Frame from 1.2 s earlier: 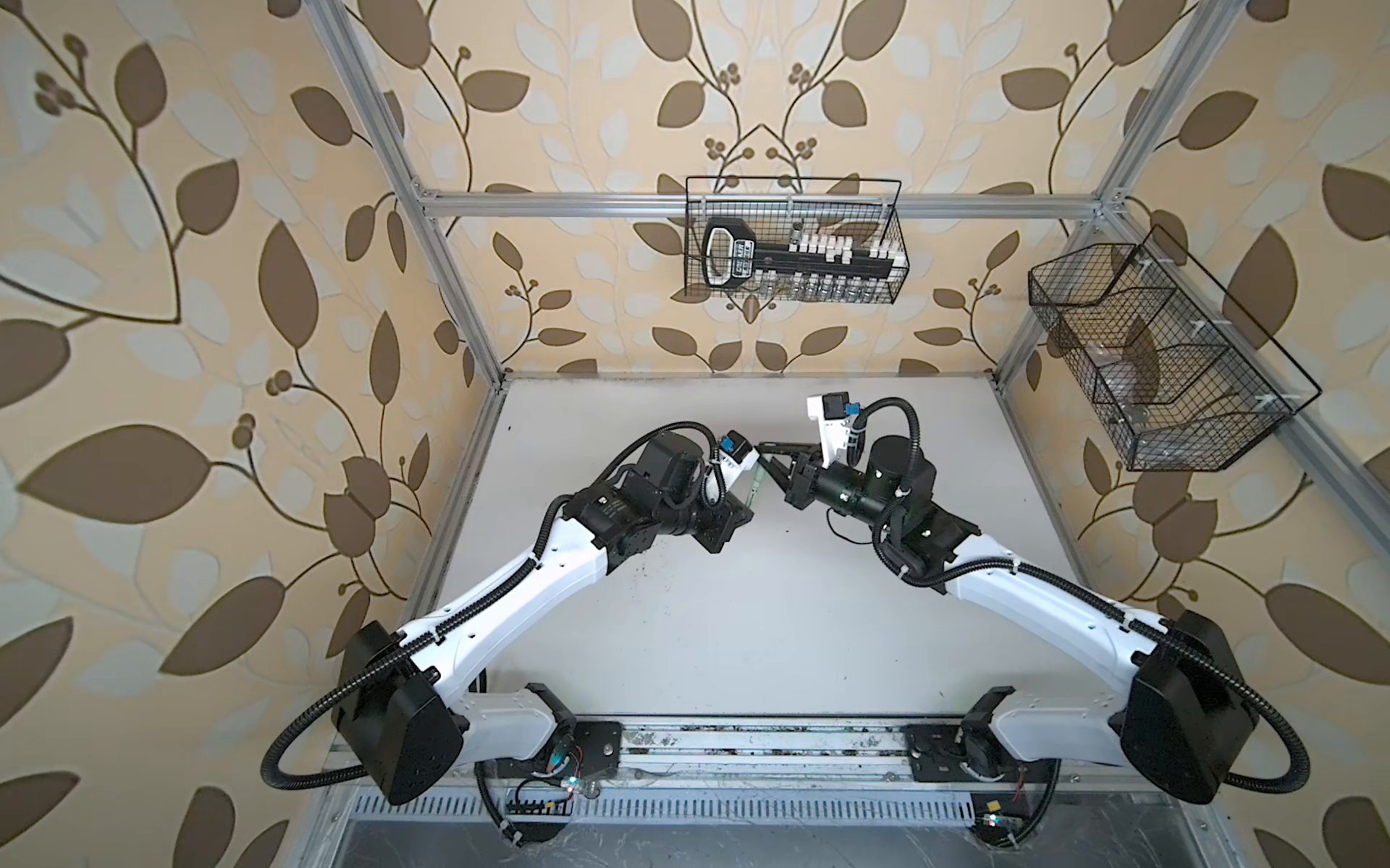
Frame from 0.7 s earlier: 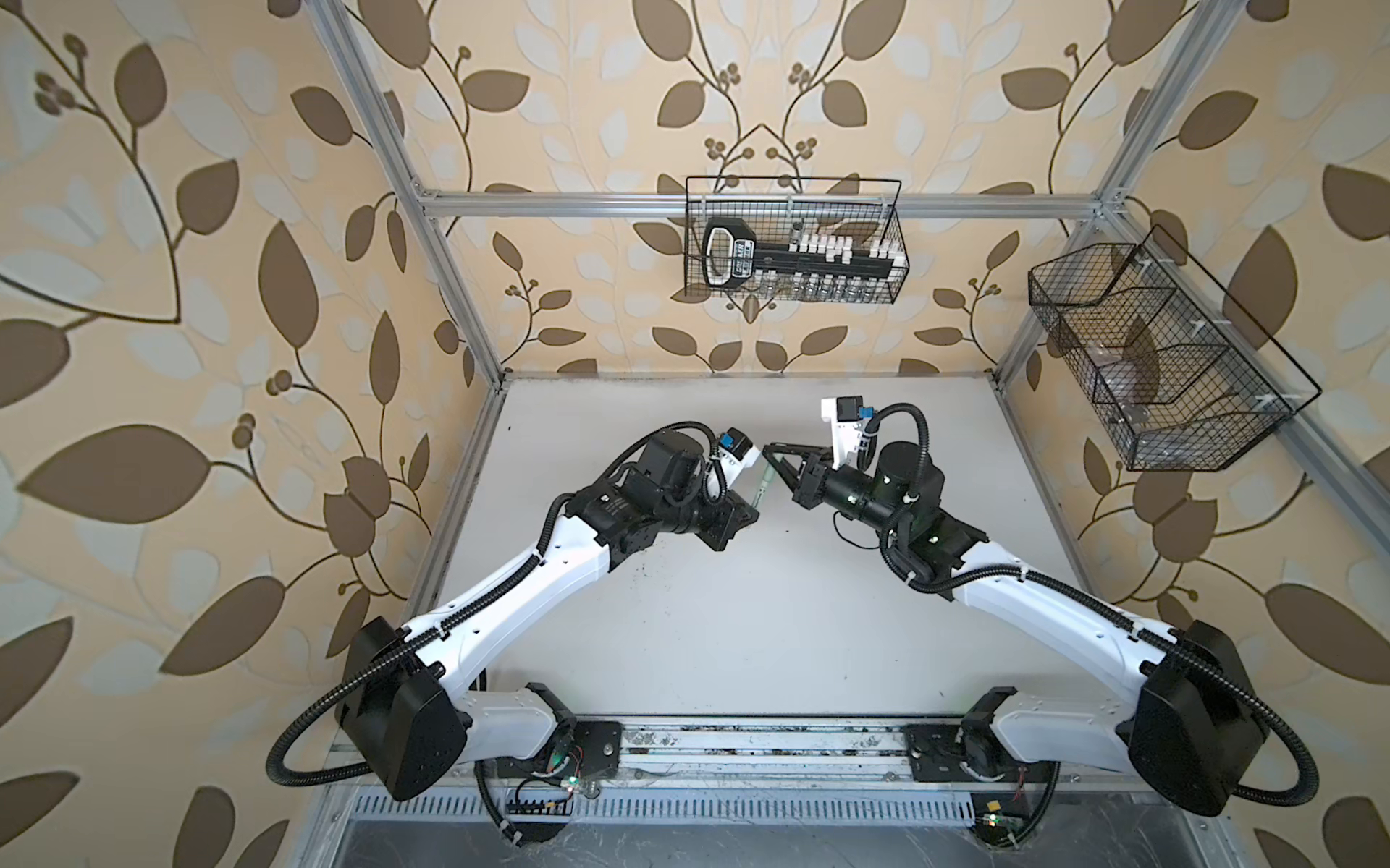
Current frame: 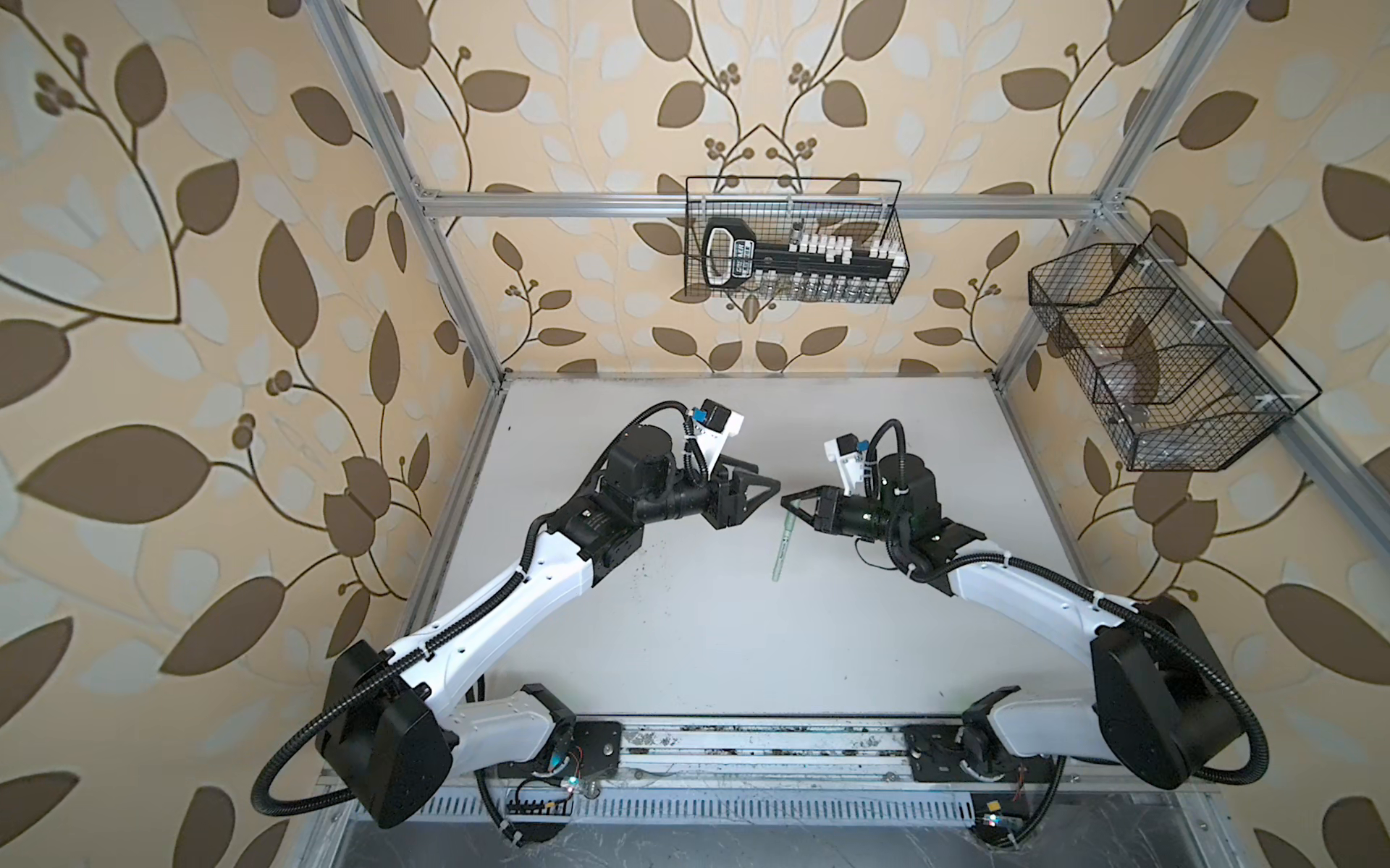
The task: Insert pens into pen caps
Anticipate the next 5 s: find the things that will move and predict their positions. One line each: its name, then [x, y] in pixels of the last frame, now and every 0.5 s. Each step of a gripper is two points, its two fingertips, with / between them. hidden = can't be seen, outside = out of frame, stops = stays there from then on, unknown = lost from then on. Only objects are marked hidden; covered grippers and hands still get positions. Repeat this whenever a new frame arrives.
green pen: [782, 542] [793, 505] [793, 501] [793, 498] [795, 491] [796, 487] [790, 485] [787, 444] [787, 418] [799, 449] [812, 480]
robot's left gripper: [758, 472]/[778, 486] [770, 528]/[786, 537] [782, 537]/[791, 543] [783, 534]/[786, 535] [782, 522]/[785, 523] [782, 516]/[785, 518] [775, 519]/[778, 521] [781, 504]/[784, 506] [781, 470]/[784, 472] [799, 523]/[802, 526] [804, 528]/[807, 531]
robot's right gripper: [784, 501]/[786, 501] [798, 469]/[800, 469] [798, 460]/[800, 460] [799, 459]/[801, 459] [803, 457]/[806, 457] [803, 456]/[806, 456] [800, 463]/[803, 464] [812, 454]/[816, 454] [798, 506]/[813, 499] [807, 485]/[822, 482] [801, 481]/[809, 480]

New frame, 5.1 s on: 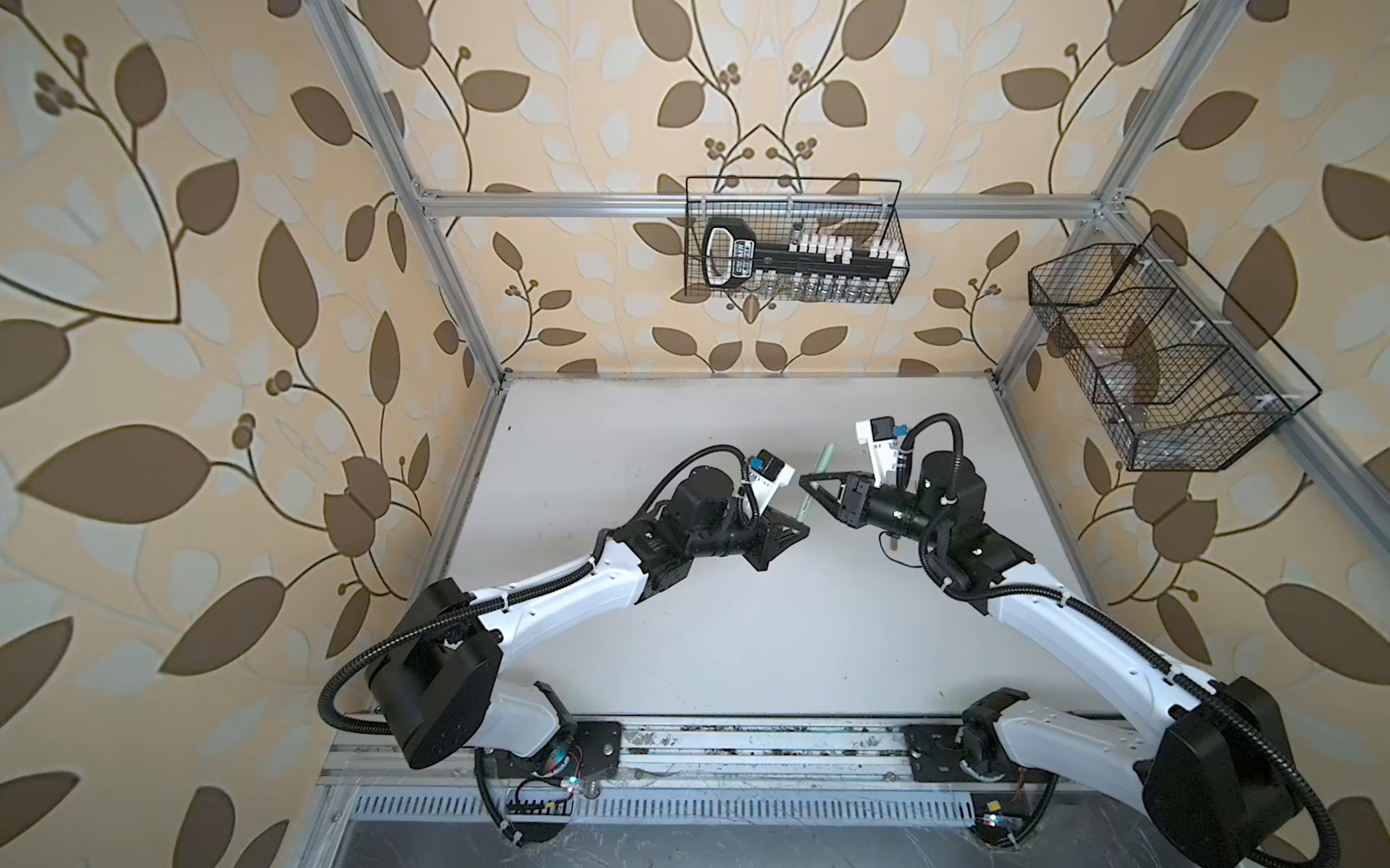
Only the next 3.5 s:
green pen: [814, 486] [821, 484] [841, 532] stops
robot's left gripper: [804, 528]/[807, 531] [784, 519]/[814, 540] [638, 494]/[695, 499] [574, 516]/[632, 509] [538, 507]/[596, 492] [518, 521]/[572, 505] [532, 507]/[584, 495] [532, 519]/[583, 506]
robot's right gripper: [802, 479]/[808, 479] [815, 477]/[817, 477] [838, 523]/[842, 524] [839, 529]/[844, 530] [844, 503]/[871, 506] [943, 521]/[983, 533] [914, 509]/[971, 516] [906, 505]/[960, 506]

